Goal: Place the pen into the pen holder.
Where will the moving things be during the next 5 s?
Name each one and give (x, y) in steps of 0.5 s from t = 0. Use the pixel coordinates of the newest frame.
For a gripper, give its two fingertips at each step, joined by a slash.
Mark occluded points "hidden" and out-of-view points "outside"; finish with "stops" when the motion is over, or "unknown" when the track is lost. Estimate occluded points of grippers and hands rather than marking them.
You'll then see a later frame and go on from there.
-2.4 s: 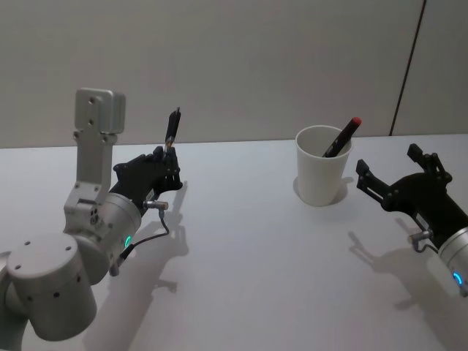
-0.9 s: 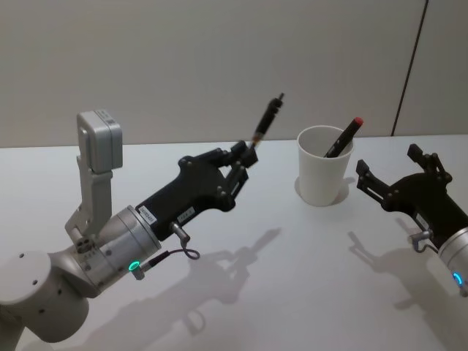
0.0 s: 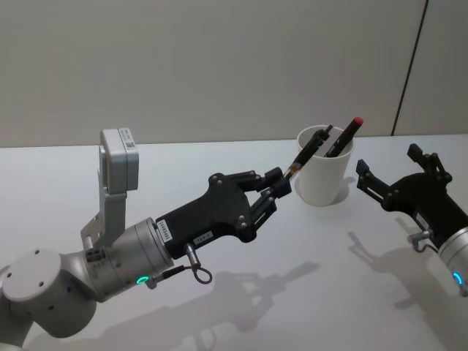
black pen: (292, 170) (290, 174) (290, 179) stops
robot's left gripper: (283, 177)/(288, 183) (279, 180)/(284, 186) (279, 185)/(284, 192) stops
robot's right gripper: (360, 162)/(409, 147) (360, 162)/(409, 147) (360, 162)/(409, 147) (354, 161)/(403, 144) (338, 163)/(384, 143) (335, 177)/(378, 156) (339, 181)/(375, 165) (327, 173)/(357, 165) (300, 171)/(329, 165) (283, 166)/(314, 161) (276, 162)/(308, 158)

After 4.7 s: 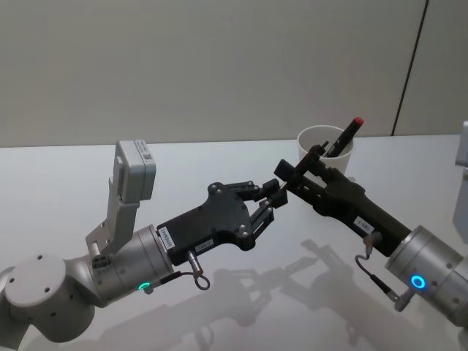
black pen: (290, 181) (290, 181) (290, 181) (290, 181) (290, 181) (292, 182) (293, 182) (294, 182) (314, 175) (348, 152) (364, 120)
robot's left gripper: (279, 187)/(284, 194) (279, 187)/(284, 194) (279, 187)/(284, 194) (279, 187)/(284, 194) (279, 187)/(284, 194) (279, 188)/(284, 194) (277, 180)/(292, 199) (270, 172)/(299, 209) stops
robot's right gripper: (280, 164)/(311, 159) (276, 162)/(307, 159) (272, 164)/(302, 159) (273, 162)/(298, 158) (281, 160)/(292, 159) (285, 161)/(290, 160) (286, 161)/(291, 160) (286, 161)/(291, 160) (306, 152)/(311, 151) (346, 127)/(351, 126) (365, 91)/(372, 89)

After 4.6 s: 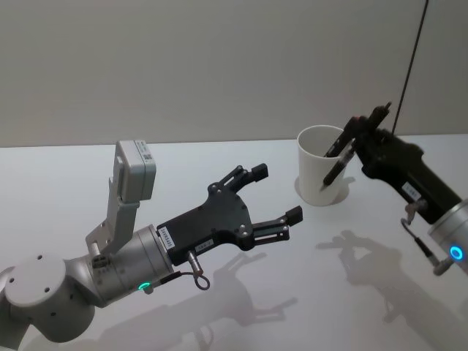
black pen: (355, 146) (366, 114) (371, 93) (367, 92) (352, 107) (334, 148) (334, 152) stops
robot's left gripper: (268, 170)/(300, 211) (268, 170)/(300, 211) (268, 170)/(300, 211) (268, 170)/(300, 211) (268, 170)/(300, 211) (268, 170)/(300, 211) (268, 170)/(300, 211) (268, 170)/(300, 211) (267, 170)/(300, 210) (257, 160)/(293, 196) (241, 149)/(281, 180)
robot's right gripper: (352, 120)/(358, 119) (366, 85)/(374, 82) (366, 63)/(375, 60) (359, 65)/(368, 62) (345, 81)/(353, 78) (327, 95)/(337, 91) (310, 101)/(340, 91) (304, 101)/(350, 85) (310, 97)/(357, 82) (331, 122)/(378, 107) (352, 151)/(402, 136)

